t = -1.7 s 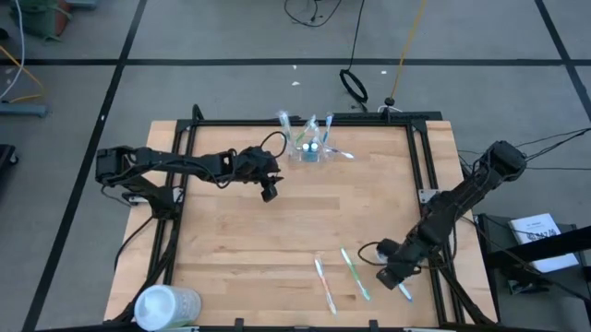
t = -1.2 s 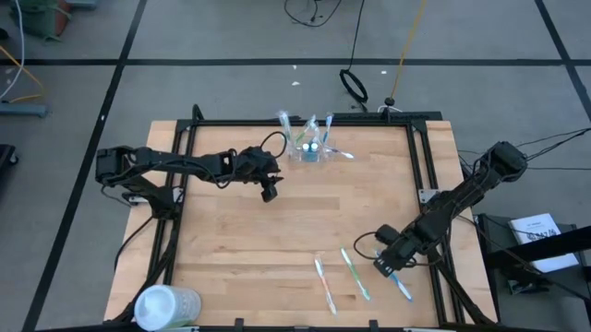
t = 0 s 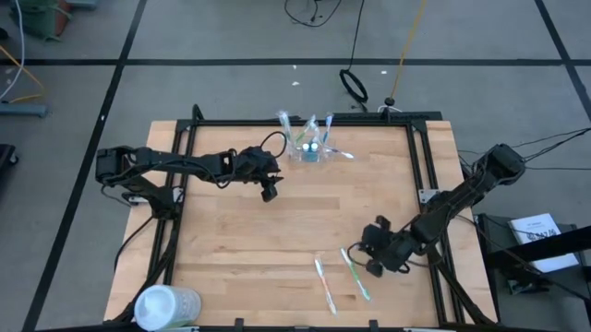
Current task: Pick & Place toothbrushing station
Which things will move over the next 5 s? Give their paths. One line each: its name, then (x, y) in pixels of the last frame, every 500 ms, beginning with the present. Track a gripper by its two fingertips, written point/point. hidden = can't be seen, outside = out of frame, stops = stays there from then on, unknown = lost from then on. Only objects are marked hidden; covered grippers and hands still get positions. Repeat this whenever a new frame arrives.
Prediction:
robot's left gripper: (280, 171)/(283, 178) (280, 169)/(283, 176) (284, 166)/(287, 173) (286, 165)/(288, 172) (285, 165)/(288, 172) (285, 165)/(288, 172) (285, 165)/(288, 172) (291, 189)/(292, 197) (298, 242)/(294, 251) (330, 273)/(326, 282) (331, 291)/(325, 298)
robot's right gripper: (359, 247)/(359, 247) (326, 176)/(326, 175) (335, 122)/(335, 122) (328, 126)/(329, 125) (328, 126)/(332, 123) (328, 127)/(332, 124) (330, 129)/(337, 122) (351, 172)/(356, 164) (352, 197)/(357, 192) (355, 209)/(360, 205) (359, 213)/(363, 209)

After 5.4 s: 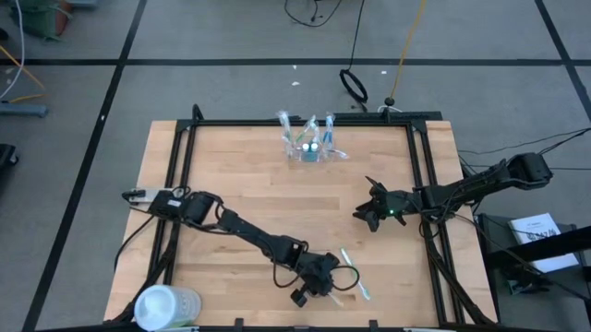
orange toothbrush: (323, 288) (316, 249) (324, 167) (313, 124) (292, 134) (291, 139) (297, 131) (305, 129) (303, 127) (302, 127) (308, 135)
robot's left gripper: (328, 289)/(326, 291) (331, 250)/(330, 251) (324, 157)/(324, 158) (317, 120)/(317, 120) (294, 129)/(294, 129) (291, 138)/(291, 138) (305, 129)/(305, 129) (306, 125)/(306, 125) (308, 129)/(308, 129) (305, 122)/(305, 123) (311, 131)/(311, 131)

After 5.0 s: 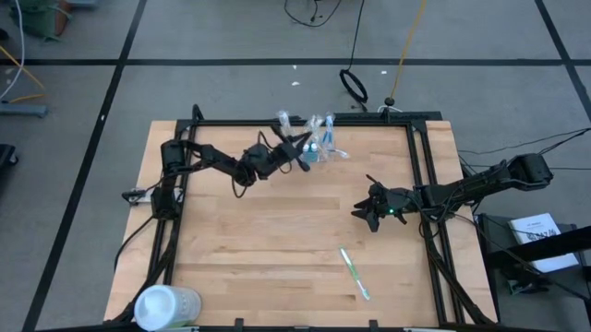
blue toothbrush: (327, 135) (327, 135) (327, 135) (327, 135) (327, 135) (324, 133) (316, 133) (309, 134) stops
orange toothbrush: (308, 135) (305, 135) (303, 125) (307, 131) (311, 129) (303, 138) (296, 143) (293, 146) (288, 149) stops
clear toothbrush holder with toiletries: (309, 149) (309, 149) (309, 149) (309, 149) (310, 149) (308, 149) (302, 150) (298, 151) (294, 153) stops
robot's left gripper: (311, 131)/(311, 131) (307, 133)/(307, 133) (305, 121)/(305, 121) (310, 129)/(310, 129) (315, 127)/(315, 127) (307, 131)/(307, 131) (298, 142)/(298, 143) (293, 142)/(294, 142) (286, 140)/(293, 145) (272, 151)/(278, 160) (245, 172)/(251, 181)
robot's right gripper: (351, 213)/(354, 207) (351, 212)/(354, 207) (351, 213)/(354, 207) (351, 213)/(354, 207) (351, 213)/(354, 207) (351, 213)/(354, 207) (351, 213)/(354, 207) (351, 213)/(354, 207) (351, 213)/(354, 207) (349, 200)/(352, 194) (341, 207)/(341, 199)

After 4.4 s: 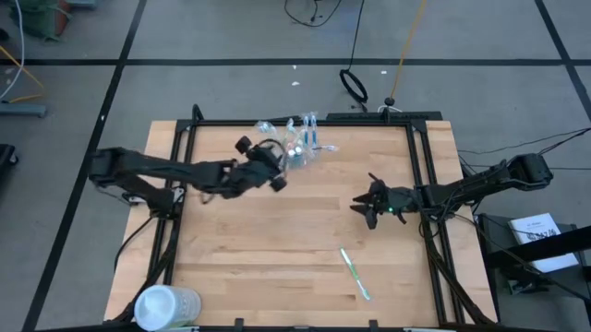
green toothbrush: (356, 274) (356, 274) (356, 274) (356, 274) (349, 277) (343, 280) (342, 281) (340, 280) (338, 277) (318, 214) (302, 158)
robot's left gripper: (275, 145)/(283, 153) (246, 167)/(252, 176) (246, 174)/(252, 184) (252, 178)/(257, 186) (258, 181)/(264, 189) stops
robot's right gripper: (350, 207)/(353, 201) (345, 202)/(345, 194) (330, 247)/(328, 236) (360, 279)/(353, 272) (362, 279)/(354, 276) (350, 285)/(346, 284) (343, 291)/(336, 288) (342, 289)/(335, 286) (337, 284)/(336, 284) (318, 242)/(318, 242) (307, 151)/(307, 151)

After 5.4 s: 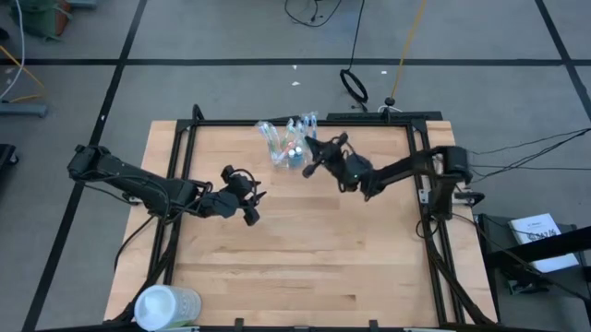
robot's left gripper: (261, 183)/(266, 192) (261, 183)/(266, 192) (261, 183)/(266, 192) (261, 183)/(266, 192) (262, 185)/(267, 194) (265, 167)/(271, 176) (290, 146)/(295, 154) (289, 140)/(295, 147) (292, 143)/(292, 143) (282, 142)/(282, 142) (266, 148)/(266, 148)
robot's right gripper: (306, 137)/(306, 137) (304, 131)/(304, 131) (314, 135)/(314, 135) (314, 140)/(314, 140) (311, 143)/(314, 141) (311, 152)/(316, 145) (334, 153)/(341, 145) stops

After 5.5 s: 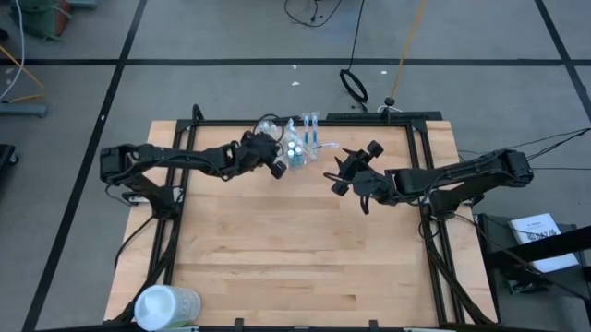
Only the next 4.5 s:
orange toothbrush: (282, 151) (275, 153) (268, 150) (268, 149) (270, 146) (274, 144) (277, 146) (277, 145) stops
robot's left gripper: (279, 148)/(280, 148) (269, 148)/(273, 151) (234, 144)/(243, 147) (228, 136)/(237, 138) (250, 133)/(255, 134) (262, 135)/(262, 136) (271, 146)/(271, 146) (274, 148)/(277, 151) (276, 140)/(281, 144) (279, 148)/(279, 148)

